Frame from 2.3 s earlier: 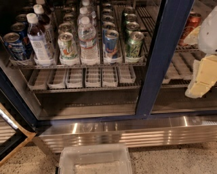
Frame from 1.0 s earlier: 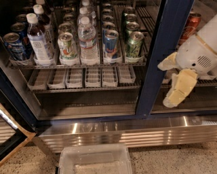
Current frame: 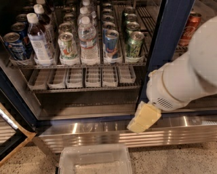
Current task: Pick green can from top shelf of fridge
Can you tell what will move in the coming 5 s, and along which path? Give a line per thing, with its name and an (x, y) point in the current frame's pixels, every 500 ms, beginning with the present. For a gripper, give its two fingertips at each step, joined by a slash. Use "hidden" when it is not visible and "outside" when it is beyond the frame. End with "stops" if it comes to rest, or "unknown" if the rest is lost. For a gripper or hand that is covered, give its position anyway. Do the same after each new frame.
yellow-fingered robot gripper: (131, 129)/(149, 88) (123, 123)/(140, 85) (115, 116)/(132, 82) (108, 107)/(127, 76) (101, 98)/(122, 71) (95, 90)/(118, 64) (95, 83)/(119, 59) (97, 78)/(122, 55) (106, 72)/(132, 51) (108, 61)/(134, 45) (110, 57)/(136, 43)

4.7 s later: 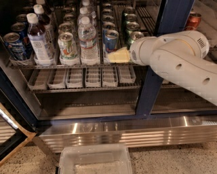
green can: (135, 46) (135, 46) (135, 46) (133, 46) (132, 46) (132, 46) (132, 46) (131, 45) (131, 44) stops
yellow-fingered robot gripper: (108, 58)/(135, 43) (110, 57)/(136, 43) (112, 56)/(137, 43) (119, 52)/(139, 44) (122, 50)/(139, 44) (119, 52)/(139, 43) (114, 54)/(138, 42) (116, 50)/(138, 40) (119, 49)/(138, 40) (121, 47)/(139, 40) (121, 46)/(138, 39)

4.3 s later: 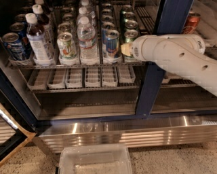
green can: (131, 43) (131, 43) (130, 42) (130, 41) (130, 41) (130, 40) (130, 41) (130, 41) (131, 40) (131, 39) (131, 38)
yellow-fingered robot gripper: (121, 48)/(139, 40) (121, 46)/(138, 40) (121, 45)/(138, 39) (121, 44)/(138, 39) (122, 44)/(138, 38) (121, 42)/(138, 37) (121, 43)/(138, 37) (121, 45)/(138, 38) (121, 43)/(139, 36) (121, 41)/(139, 35) (121, 40)/(139, 33)

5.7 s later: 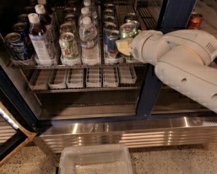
green can: (128, 40) (127, 40) (121, 45) (113, 53) (104, 60) (104, 60) (104, 58) (110, 51) (108, 54) (108, 54) (110, 53)
green can: (132, 35) (132, 35) (133, 38) (134, 42) (135, 46) stops
green can: (130, 26) (130, 26) (130, 29) (131, 32) (132, 36) stops
yellow-fingered robot gripper: (117, 44)/(136, 34) (116, 44)/(136, 34) (109, 49)/(130, 38) (100, 58)/(122, 44) (92, 67)/(113, 50) (91, 67)/(113, 49) (91, 65)/(114, 47) (96, 57)/(120, 40) (94, 60)/(118, 42) (93, 61)/(117, 42) (95, 60)/(119, 41)

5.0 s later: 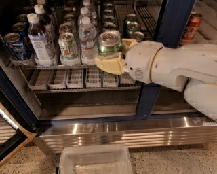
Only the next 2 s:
green can: (110, 53) (111, 53) (111, 55) (108, 61) (101, 73)
yellow-fingered robot gripper: (95, 60)/(119, 41) (97, 60)/(121, 41) (96, 63)/(120, 43) (93, 70)/(116, 47) (87, 87)/(107, 55)

